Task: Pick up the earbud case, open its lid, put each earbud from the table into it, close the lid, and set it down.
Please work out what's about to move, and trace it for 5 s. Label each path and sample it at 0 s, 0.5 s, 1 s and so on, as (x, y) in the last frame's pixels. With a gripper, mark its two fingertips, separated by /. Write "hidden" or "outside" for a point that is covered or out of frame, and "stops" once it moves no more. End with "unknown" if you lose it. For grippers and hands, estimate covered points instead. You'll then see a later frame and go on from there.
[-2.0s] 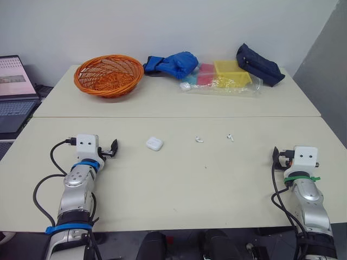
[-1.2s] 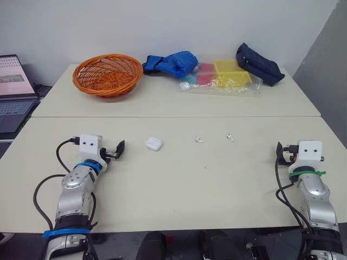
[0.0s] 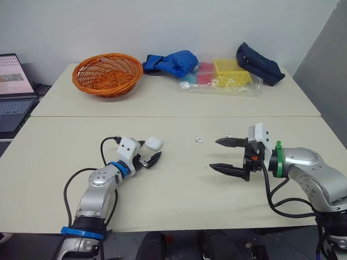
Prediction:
white earbud case: (155, 144) (156, 144) (178, 133) (200, 122) (201, 126) (202, 126) (206, 124) (201, 131) stops
left gripper: (145, 141)/(162, 151) (151, 139)/(164, 146) (176, 124)/(183, 140) (201, 110)/(201, 134) (203, 114)/(202, 137) (204, 114)/(203, 138) (207, 114)/(202, 143) (204, 121)/(200, 143) (202, 125)/(199, 141) (201, 128)/(199, 138) (201, 128)/(200, 136)
right gripper: (209, 165)/(215, 141) (210, 164)/(216, 140) (204, 150)/(210, 133) (197, 136)/(205, 127) (192, 133)/(201, 127) (194, 133)/(201, 128) (200, 131)/(206, 125) (197, 137)/(203, 128) (198, 139)/(203, 128) stops

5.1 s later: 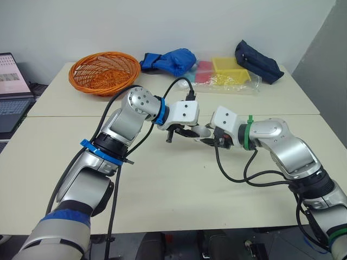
white earbud case: (201, 132) (197, 133) (191, 135) (192, 134) (194, 132) (184, 128) (158, 117) (153, 115) (153, 114) (155, 116) (157, 120)
white earbud: (199, 140) (199, 140) (199, 140) hidden hidden hidden (196, 139) (195, 139) (194, 139) (201, 142) (221, 151)
left gripper: (201, 128)/(200, 136) (195, 128)/(198, 138) (190, 133)/(194, 142) (191, 131)/(195, 141) (192, 130)/(197, 140) (183, 127)/(187, 137) (157, 117)/(163, 125) (152, 115)/(158, 122) (152, 115)/(159, 123) (154, 117)/(160, 125) (155, 120)/(162, 128)
right gripper: (200, 140)/(205, 126) (197, 139)/(207, 113) (201, 134)/(213, 110) (200, 130)/(213, 107) (200, 125)/(213, 104) (203, 125)/(217, 105) (206, 125)/(221, 111) (196, 136)/(209, 123) (184, 147)/(195, 133) (195, 147)/(201, 138) (217, 154)/(219, 148)

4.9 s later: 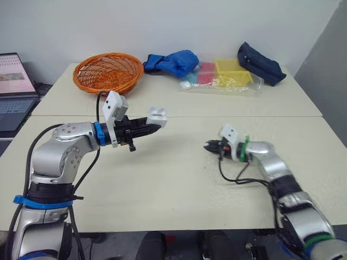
white earbud case: (157, 118) (158, 126) (161, 133) (162, 133) (162, 134) (162, 134) (164, 133) (167, 131) (174, 120) (199, 85) (201, 80)
white earbud: (207, 145) (275, 178) (297, 186) (306, 190) (310, 192) (312, 193) (302, 182) (285, 163) (256, 123) (210, 65) (204, 66)
left gripper: (155, 119)/(162, 126) (157, 127)/(163, 134) (159, 133)/(165, 141) (160, 134)/(166, 142) (160, 134)/(166, 142) (160, 134)/(166, 142) (162, 133)/(168, 141) (166, 131)/(172, 139) (172, 121)/(179, 129) (197, 88)/(206, 94) (199, 82)/(209, 88)
right gripper: (203, 147)/(206, 142) (272, 181)/(273, 174) (293, 190)/(292, 184) (303, 194)/(300, 183) (307, 197)/(305, 184) (309, 200)/(308, 186) (299, 188)/(299, 176) (282, 168)/(282, 158) (253, 127)/(255, 120) (204, 68)/(211, 63) (198, 68)/(205, 64)

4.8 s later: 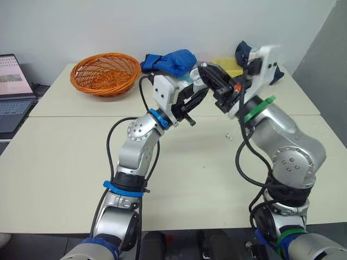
white earbud case: (201, 80) (202, 79) (202, 78) (203, 76) (201, 74) (200, 75) (191, 84) (180, 106) (179, 109) (181, 109) (191, 127)
white earbud: (203, 66) (204, 68) (203, 70) (203, 70) (204, 70) (200, 74) (189, 85) (177, 107) (177, 110) (177, 109) (187, 128)
white earbud: (230, 137) (230, 137) (230, 137) (230, 137) (230, 137) (230, 137) (230, 137) hidden (230, 137) hidden (296, 189)
left gripper: (199, 82)/(209, 88) (200, 82)/(210, 88) (199, 80)/(209, 87) (200, 78)/(209, 84) (199, 76)/(208, 83) (197, 78)/(207, 83) (188, 87)/(198, 92) (177, 108)/(187, 114) (177, 110)/(186, 116) (177, 110)/(187, 116) (187, 128)/(196, 136)
right gripper: (198, 67)/(205, 63) (199, 69)/(206, 65) (196, 71)/(205, 68) (196, 71)/(206, 68) (197, 70)/(208, 68) (204, 70)/(222, 62) (217, 94)/(238, 82) (222, 136)/(237, 128) (223, 140)/(236, 130) (226, 139)/(231, 134) (273, 178)/(273, 172)

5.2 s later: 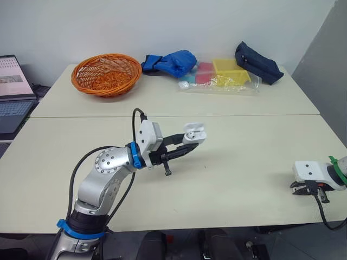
white earbud case: (195, 134) (196, 135) (197, 135) (198, 134) (198, 132) (198, 131) (204, 121) (208, 114) (208, 110) (208, 109) (210, 111)
white earbud: (191, 135) (192, 136) (194, 136) (194, 135) (194, 133) (194, 132) (200, 122) (204, 115) (205, 112) (205, 110) (208, 112)
white earbud: (296, 189) (301, 190) (303, 192) (283, 167) (262, 141) (242, 115) (226, 100) (216, 99) (218, 100) (217, 99) (219, 105)
left gripper: (191, 135)/(199, 144) (192, 136)/(200, 145) (194, 135)/(202, 145) (194, 134)/(202, 143) (194, 133)/(202, 142) (194, 132)/(202, 140) (200, 123)/(209, 131) (204, 115)/(213, 124) (204, 112)/(214, 120) (205, 111)/(215, 119) (207, 114)/(216, 121)
right gripper: (292, 193)/(290, 187) (297, 195)/(292, 176) (300, 200)/(296, 177) (279, 173)/(277, 155) (258, 145)/(258, 133) (237, 118)/(240, 110) (220, 101)/(225, 94) (211, 100)/(217, 94) (213, 101)/(220, 95) (213, 99)/(219, 94) (214, 105)/(221, 99)

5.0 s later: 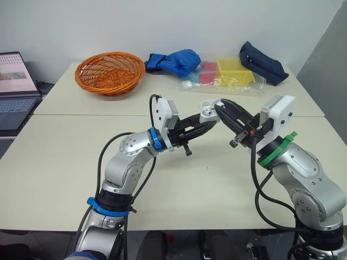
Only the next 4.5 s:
white earbud case: (210, 111) (208, 106) (207, 107) (212, 109) (213, 111) (212, 108) (206, 111) (195, 128) (186, 147) (181, 153)
left gripper: (207, 114)/(216, 121) (204, 109)/(213, 117) (203, 110)/(213, 117) (207, 110)/(217, 118) (208, 110)/(218, 118) (208, 107)/(218, 114) (202, 110)/(211, 117) (193, 127)/(200, 133) (175, 147)/(181, 150) (143, 151)/(151, 153)
right gripper: (214, 105)/(221, 99) (208, 109)/(231, 89) (226, 101)/(242, 78) (219, 91)/(222, 89) (204, 91)/(207, 88) (208, 73)/(211, 70) (213, 96)/(217, 92) (228, 127)/(232, 112) (233, 161)/(238, 134) (237, 160)/(243, 135)

